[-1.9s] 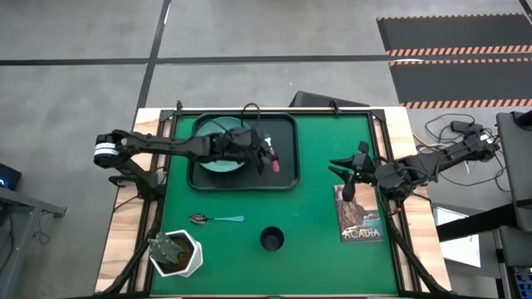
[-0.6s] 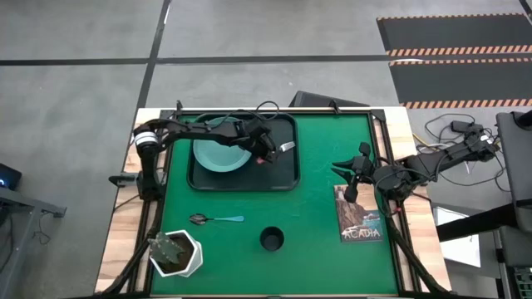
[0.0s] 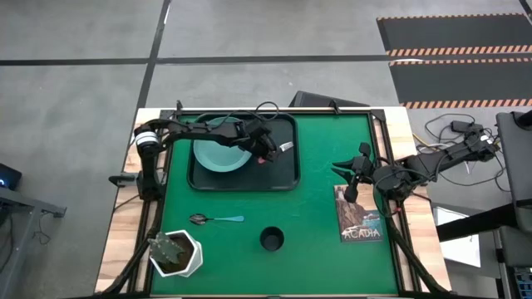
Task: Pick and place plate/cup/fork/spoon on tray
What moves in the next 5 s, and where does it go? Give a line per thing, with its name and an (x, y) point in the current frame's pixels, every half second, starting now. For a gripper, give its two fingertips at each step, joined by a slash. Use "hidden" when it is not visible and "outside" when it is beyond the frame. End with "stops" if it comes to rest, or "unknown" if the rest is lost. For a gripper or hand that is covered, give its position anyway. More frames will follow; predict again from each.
robot's left gripper: (271, 156)/(273, 157) (270, 156)/(274, 158) (284, 156)/(286, 158) (280, 161)/(281, 162) (289, 156)/(289, 157) (282, 158)/(284, 161) (273, 154)/(276, 159) (273, 155)/(274, 157) (276, 153)/(276, 153) stops

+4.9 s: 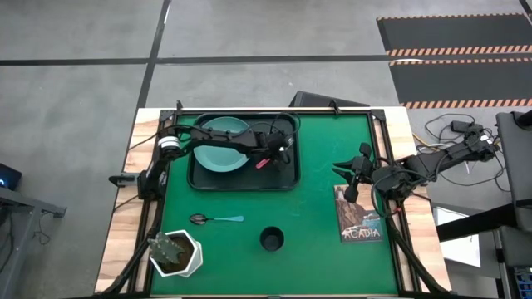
robot's left gripper: (274, 150)/(279, 156) (275, 153)/(276, 154) (270, 148)/(272, 149) (265, 148)/(267, 149) (269, 151)/(272, 151) (269, 150)/(275, 152) (280, 153)/(283, 159) (276, 165)/(276, 173) (264, 159)/(264, 166) (258, 157)/(258, 165) (252, 155)/(253, 162)
robot's right gripper: (332, 169)/(333, 166) (332, 169)/(333, 166) (332, 170)/(333, 167) (332, 172)/(332, 169) (332, 172)/(332, 169) (332, 172)/(332, 169) (324, 177)/(324, 177) (303, 162)/(303, 162) (282, 136)/(282, 136) (280, 135)/(280, 135) (279, 133)/(279, 133)

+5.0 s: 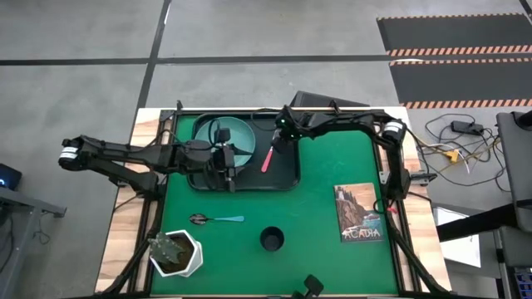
robot's right gripper: (279, 133)/(279, 133) (276, 133)/(276, 133) (273, 130)/(273, 130) (274, 129)/(274, 129) (274, 128)/(274, 128) (272, 130)/(272, 130) (272, 127)/(272, 127) (270, 131)/(270, 131) (269, 130)/(269, 130) (267, 129)/(267, 129) (276, 128)/(276, 128)

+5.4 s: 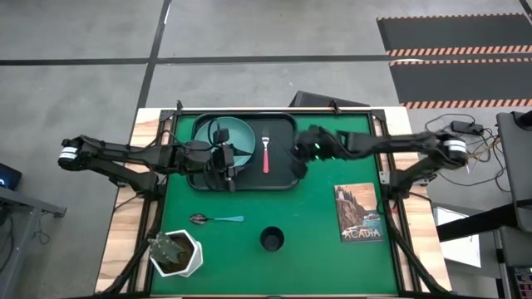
spoon with teal handle: (216, 219) (216, 219) (216, 219) (216, 219) (216, 219) (216, 219) (222, 216) (245, 201) (269, 186) (276, 179) (279, 175)
robot's left gripper: (252, 155)/(253, 163) (251, 168)/(253, 175) (229, 211)/(232, 217) (217, 217)/(218, 223) (217, 216)/(217, 223) (214, 217)/(214, 217) (218, 218)/(218, 218) (245, 200)/(245, 200) (271, 184)/(271, 184) (279, 177)/(279, 177) (282, 175)/(282, 175)
robot's right gripper: (287, 150)/(287, 149) (307, 172)/(307, 172) (310, 170)/(310, 169) (309, 169)/(309, 169) (309, 169)/(309, 169) (309, 170)/(309, 170) (309, 170)/(309, 170) (309, 172)/(309, 172) (302, 183)/(302, 177) (289, 186)/(290, 178) (282, 190)/(283, 182)

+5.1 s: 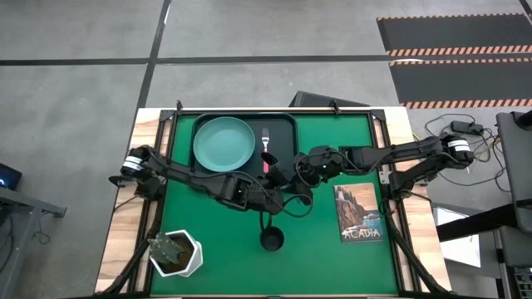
spoon with teal handle: (280, 174) (279, 175) (278, 178) (276, 176) (275, 175) (277, 174) (279, 174) (280, 174) (281, 174) (284, 172) (298, 160)
robot's right gripper: (282, 190)/(283, 183) (283, 187)/(283, 187) (283, 188)/(283, 188) (280, 180)/(280, 180) (280, 179)/(280, 179) (281, 182)/(280, 180) (280, 180)/(280, 177) (280, 180)/(280, 178) (280, 179)/(280, 178) (280, 177)/(280, 177) (283, 162)/(283, 162)

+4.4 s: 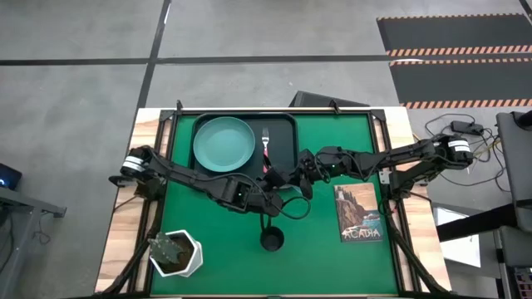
spoon with teal handle: (282, 174) (295, 163) (308, 151) (313, 156) (311, 160) (309, 161) (312, 161) (314, 162) (307, 160) (298, 156) (291, 153)
robot's left gripper: (282, 174)/(280, 176) (281, 170)/(278, 174) (279, 170)/(278, 177) (296, 168)/(298, 175) (300, 157)/(303, 165) (299, 151)/(302, 158) (297, 151)/(300, 158) (293, 143)/(296, 150) (294, 145)/(296, 150) (295, 149)/(295, 149) (290, 144)/(290, 144)
robot's right gripper: (280, 178)/(280, 178) (281, 166)/(281, 166) (302, 149)/(302, 149) (309, 154)/(309, 154) (308, 156)/(308, 156) (303, 157)/(303, 157) (309, 154)/(309, 154) (310, 158)/(310, 158) (303, 160)/(304, 160) (302, 162)/(303, 160) (296, 167)/(303, 159)

